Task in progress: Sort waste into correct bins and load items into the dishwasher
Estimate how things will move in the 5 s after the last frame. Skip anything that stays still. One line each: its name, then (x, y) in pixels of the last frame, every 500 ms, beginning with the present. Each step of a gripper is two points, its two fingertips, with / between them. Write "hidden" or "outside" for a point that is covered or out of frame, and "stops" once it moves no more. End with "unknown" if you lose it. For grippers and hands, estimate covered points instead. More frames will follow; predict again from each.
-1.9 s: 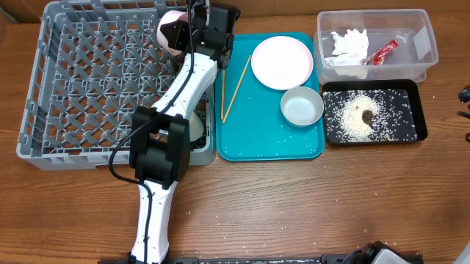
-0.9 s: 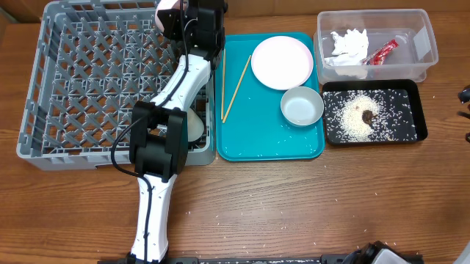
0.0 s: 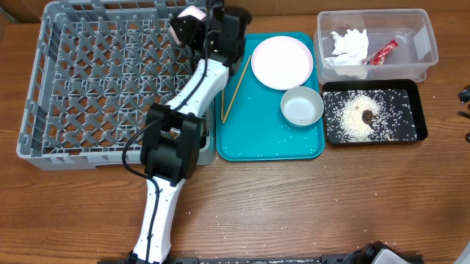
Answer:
pale grey bowl: (302, 106) (302, 106) (302, 106) (303, 110) (304, 116) (303, 117) (304, 115) (280, 95) (225, 65) (179, 59) (170, 64)
robot's left gripper: (173, 23)/(186, 31) (181, 31)/(195, 44) (216, 36)/(243, 47) (279, 94)/(300, 95) (280, 104)/(294, 105) (281, 106)/(288, 107) (284, 106)/(284, 106) (275, 98)/(275, 98) (166, 53)/(166, 53) (154, 51)/(154, 51) (167, 58)/(167, 58)

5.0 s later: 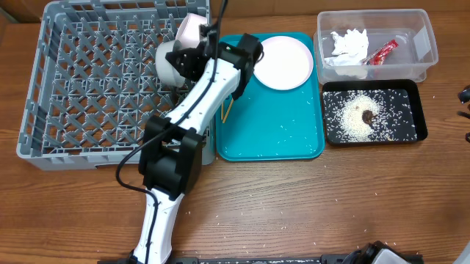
pale grey bowl: (170, 64) (176, 67) (184, 78) (190, 81) (190, 81) hidden hidden hidden (190, 81) stops
pink plate: (282, 62) (282, 62) (282, 62) (282, 62) (282, 62) hidden hidden hidden (117, 12) (137, 26) (147, 25)
robot's left gripper: (167, 58)/(167, 58) (167, 60)/(168, 60) (178, 64)/(191, 72) (226, 42)/(263, 51) (256, 77)/(280, 71) (260, 88)/(273, 82) (260, 84)/(260, 84) outside outside (125, 9)/(125, 9) (125, 6)/(150, 16)

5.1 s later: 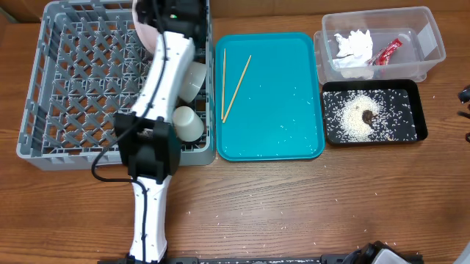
wooden chopstick: (237, 89) (237, 89) (237, 89) (238, 90) (220, 94) (172, 97) (160, 98) stops
robot's left gripper: (139, 9)/(164, 20) (237, 49)/(264, 59) (234, 90)/(255, 96) (240, 97)/(242, 97) (183, 53)/(183, 53) (146, 91)/(156, 91) (188, 43)/(207, 43) (229, 67)/(250, 70) (220, 73)/(240, 75) (219, 80)/(239, 82) (221, 80)/(240, 82)

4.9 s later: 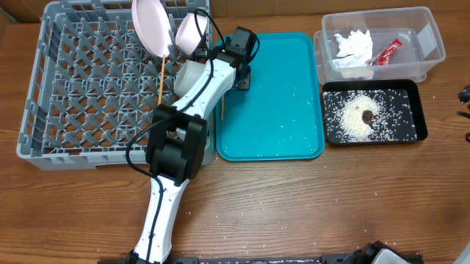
wooden chopstick: (223, 84) (236, 81) (240, 70) (163, 82) (166, 87) (169, 92) (172, 96) stops
robot's left gripper: (220, 80)/(240, 82) (227, 87)/(238, 87) (241, 69)/(241, 69) (165, 70)/(165, 70) (170, 93)/(170, 93) (160, 78)/(160, 78) (116, 75)/(162, 65) (120, 77)/(165, 64) stops
robot's right gripper: (469, 88)/outside (469, 88)/outside (469, 88)/outside (469, 88)/outside (469, 88)/outside (469, 88)/outside (469, 88)/outside (446, 81)/outside (409, 75)/(446, 94) (376, 132)/(406, 142) (363, 142)/(392, 151)

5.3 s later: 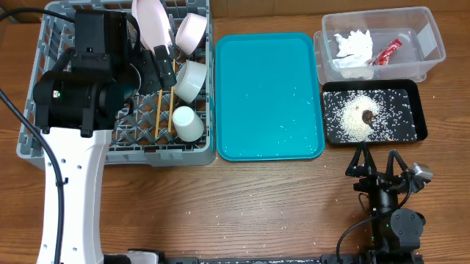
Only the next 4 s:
robot's left gripper: (121, 77)/(166, 64) (121, 77)/(166, 64) (106, 64)/(152, 50) (96, 137)/(135, 122) (103, 157)/(140, 145) (114, 162)/(151, 152) stops

